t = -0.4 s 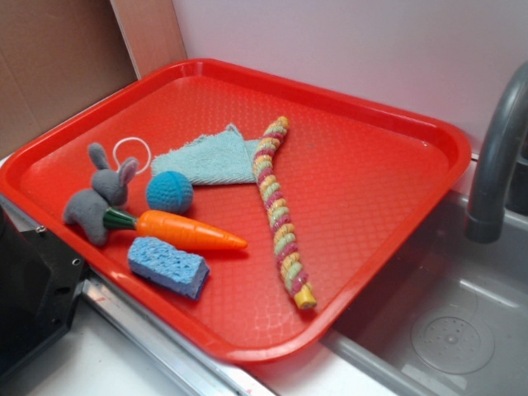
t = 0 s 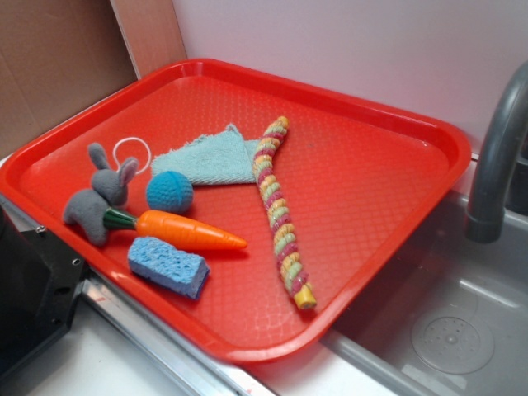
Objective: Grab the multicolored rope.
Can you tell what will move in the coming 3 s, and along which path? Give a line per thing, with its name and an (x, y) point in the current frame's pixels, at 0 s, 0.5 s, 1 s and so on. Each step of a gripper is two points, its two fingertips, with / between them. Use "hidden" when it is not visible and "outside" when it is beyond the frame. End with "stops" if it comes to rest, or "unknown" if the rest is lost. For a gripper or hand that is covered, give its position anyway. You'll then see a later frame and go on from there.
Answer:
multicolored rope: (277, 210) (277, 210) (277, 210) (277, 210) (284, 210) (292, 209) (255, 164)
robot's right gripper: outside (4, 22)/(74, 6) (116, 95)/(196, 66) (218, 180)/(292, 160) (259, 223)/(328, 208) (278, 216)/(319, 207) (254, 172)/(283, 170)

